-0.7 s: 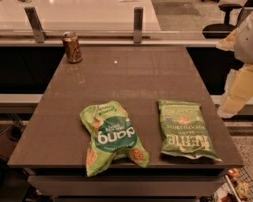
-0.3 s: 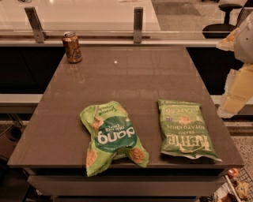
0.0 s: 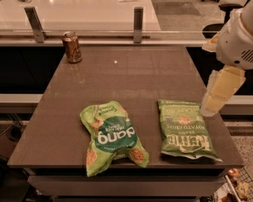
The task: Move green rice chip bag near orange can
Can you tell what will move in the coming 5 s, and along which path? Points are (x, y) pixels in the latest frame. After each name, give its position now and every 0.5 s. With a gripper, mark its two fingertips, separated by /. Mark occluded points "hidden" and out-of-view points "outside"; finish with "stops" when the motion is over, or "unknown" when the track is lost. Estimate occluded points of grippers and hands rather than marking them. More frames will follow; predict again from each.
green Dang rice chip bag: (113, 135) (113, 135) (113, 135) (113, 135) (112, 135) (112, 135) (111, 135) (110, 134) (109, 133) (109, 132) (112, 124)
robot gripper: (206, 114)/(203, 47) (175, 124)/(177, 62) (148, 137)/(156, 78) (127, 149)/(138, 94) (119, 158)/(130, 106) (113, 164)/(125, 114) (112, 165)/(123, 116) (111, 157)/(119, 127) (111, 153)/(117, 132) (112, 151)/(116, 133) (116, 141)/(119, 125)

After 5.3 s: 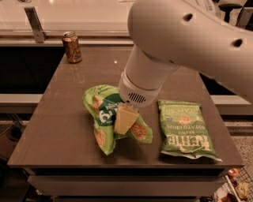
green Dang rice chip bag: (116, 116) (121, 93) (123, 69) (124, 50) (124, 39) (119, 40) (117, 45) (116, 45) (114, 42) (111, 42) (109, 42)
robot gripper: (119, 132)/(122, 117) (125, 109)/(126, 95) (128, 85)/(129, 71) (128, 67)/(130, 54) (129, 58)/(130, 46) (124, 56)/(125, 45) (119, 56)/(120, 46) (117, 55)/(118, 46) (115, 53)/(116, 44) (112, 53)/(113, 44) (111, 54)/(112, 45)

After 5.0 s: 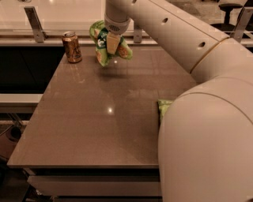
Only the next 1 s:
green Dang rice chip bag: (109, 42) (112, 46) (118, 59)
robot gripper: (111, 54)/(112, 45) (110, 55)/(113, 42) (109, 63)/(113, 39)

